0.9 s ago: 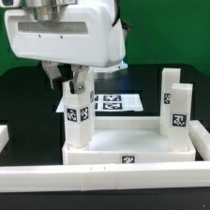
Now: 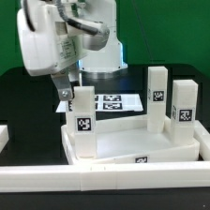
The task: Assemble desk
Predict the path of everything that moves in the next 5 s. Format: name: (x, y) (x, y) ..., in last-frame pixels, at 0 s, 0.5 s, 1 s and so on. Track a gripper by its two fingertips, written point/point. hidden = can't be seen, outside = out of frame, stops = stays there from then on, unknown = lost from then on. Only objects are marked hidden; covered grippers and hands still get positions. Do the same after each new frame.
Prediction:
white desk top with attached legs: (130, 135) (130, 135) (130, 135) (130, 135) (131, 135) (135, 138) (138, 140) (139, 141) (139, 141) (139, 141) (143, 140)
gripper: (72, 94)/(68, 98) (74, 92)/(79, 99) (72, 95)/(99, 100) (68, 106)/(109, 108) (80, 107)/(96, 109) (83, 107)/(93, 111) (93, 108)/(92, 113) (92, 106)/(92, 115) (79, 104)/(107, 110) (67, 106)/(110, 107) (77, 106)/(99, 108)

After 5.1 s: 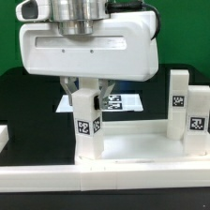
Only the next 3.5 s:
gripper: (79, 106)/(97, 108) (82, 105)/(91, 109) (97, 105)/(92, 111) (84, 105)/(100, 114) (77, 108)/(108, 112) (77, 109)/(105, 111) (83, 108)/(96, 111) (95, 106)/(92, 112)

